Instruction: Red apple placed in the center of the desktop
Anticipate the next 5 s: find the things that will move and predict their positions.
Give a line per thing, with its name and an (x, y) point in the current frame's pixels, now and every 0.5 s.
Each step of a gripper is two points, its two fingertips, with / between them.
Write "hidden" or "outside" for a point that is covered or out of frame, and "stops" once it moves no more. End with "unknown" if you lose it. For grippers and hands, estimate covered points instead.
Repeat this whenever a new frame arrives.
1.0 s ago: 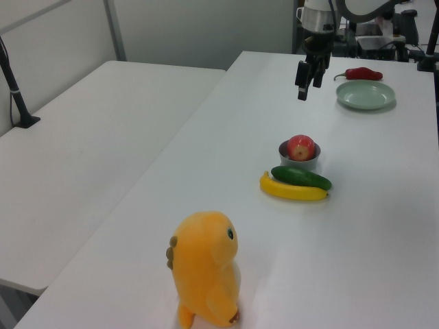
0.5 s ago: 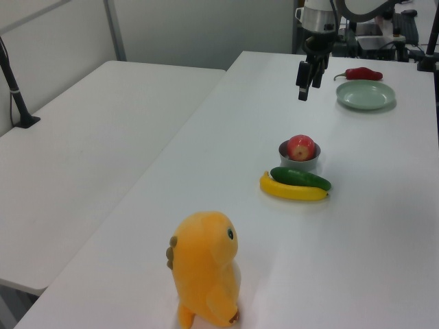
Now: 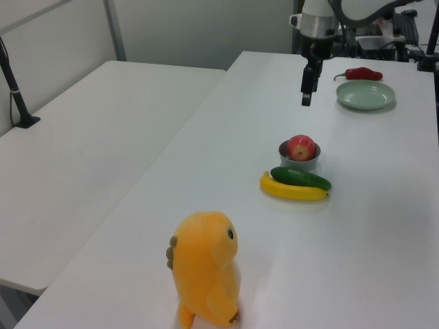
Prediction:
red apple: (301, 149) (301, 149) (301, 149) (301, 149) (301, 149) (301, 150) (303, 149) (303, 148) (299, 128) (305, 110) (311, 115)
gripper: (312, 92)/(306, 105) (304, 109)/(298, 123) (303, 123)/(298, 137) (303, 123)/(298, 137) (303, 130)/(299, 145) (304, 141)/(300, 157) (304, 143)/(302, 158) (304, 145)/(302, 158) (299, 125)/(296, 138) (307, 106)/(302, 118) (313, 112)/(308, 123)

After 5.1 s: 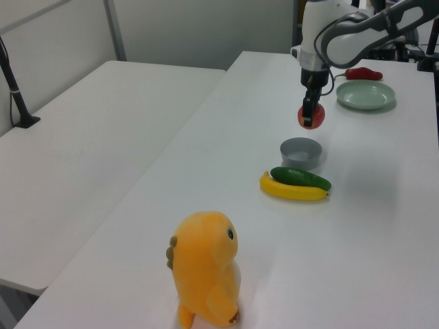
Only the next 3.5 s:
red apple: (311, 116) (314, 122) (316, 125) (317, 129) stops
gripper: (313, 113)/(308, 125) (317, 119)/(311, 131) (318, 121)/(313, 132) (319, 118)/(312, 132) (309, 98)/(301, 112) (301, 80)/(290, 93) (314, 83)/(303, 96) (312, 91)/(302, 105)

